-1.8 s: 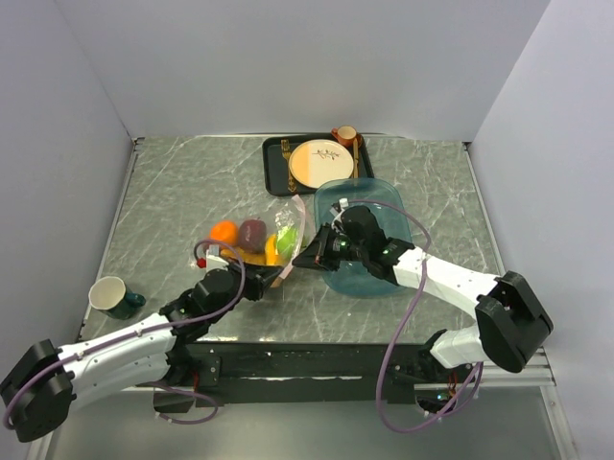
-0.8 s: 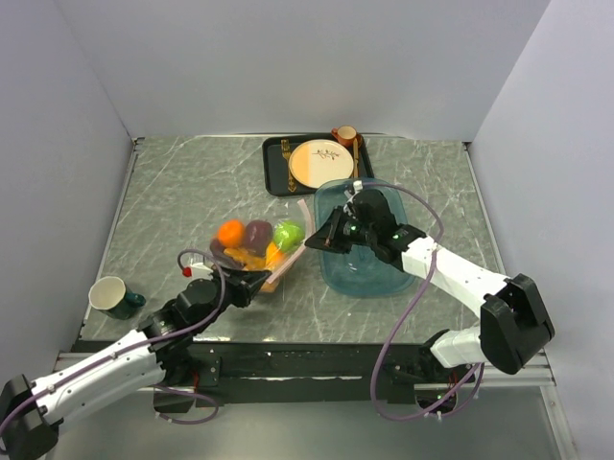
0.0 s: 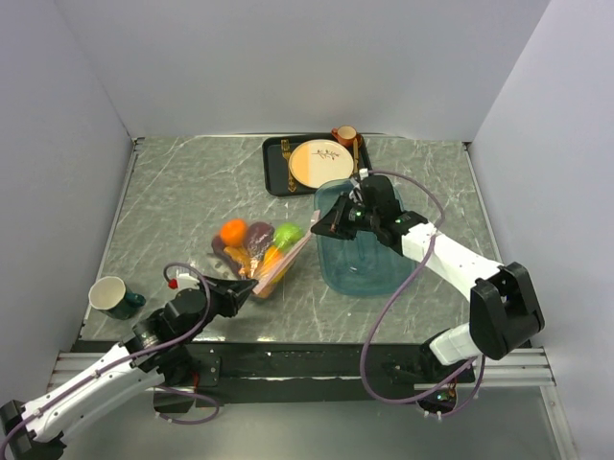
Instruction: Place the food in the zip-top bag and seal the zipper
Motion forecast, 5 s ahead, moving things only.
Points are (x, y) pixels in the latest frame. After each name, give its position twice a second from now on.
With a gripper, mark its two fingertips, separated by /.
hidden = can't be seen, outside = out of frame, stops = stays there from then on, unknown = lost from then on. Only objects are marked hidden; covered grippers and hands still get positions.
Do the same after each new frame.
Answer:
robot's left gripper: (255, 280)/(255, 280) (251, 283)/(251, 283) (250, 284)/(250, 284) (252, 289)/(253, 280) (236, 263)/(248, 242) (259, 197)/(276, 186) (295, 200)/(303, 200) (311, 215)/(315, 215) (311, 211)/(311, 211) (308, 202)/(308, 202) (299, 197)/(299, 197)
robot's right gripper: (314, 229)/(314, 229) (319, 221)/(319, 221) (319, 222)/(319, 222) (321, 216)/(321, 216) (323, 216)/(323, 216) (321, 218)/(321, 218) (318, 217)/(318, 217) (316, 214)/(316, 214) (316, 213)/(316, 213) (308, 218)/(308, 218) (301, 223)/(301, 223)

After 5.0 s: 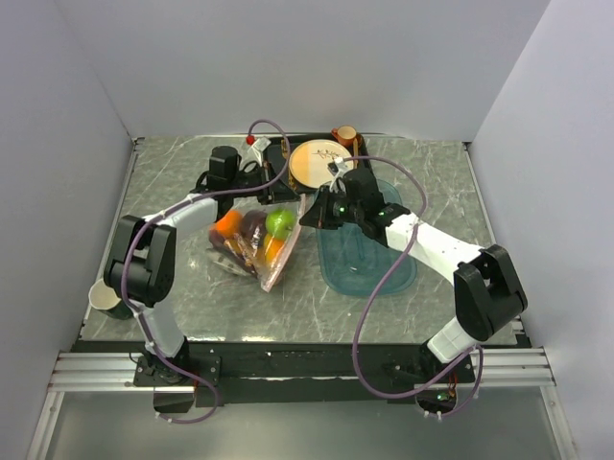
robot's left gripper: (299, 197)/(299, 197) (292, 189)/(292, 189) (289, 189)/(289, 189) (289, 187)/(289, 187) (295, 196)/(295, 196) (306, 201)/(306, 201) (308, 204)/(308, 204) (306, 205)/(306, 205) (295, 206)/(317, 204) (293, 190)/(319, 188) (289, 191)/(316, 190)
robot's right gripper: (301, 223)/(301, 223) (295, 235)/(295, 235) (296, 256)/(296, 256) (291, 274)/(291, 274) (297, 282)/(297, 282) (306, 284)/(306, 284) (306, 286)/(306, 286) (302, 287)/(304, 287) (306, 263)/(334, 265) (327, 237)/(357, 244) (329, 230)/(358, 238)

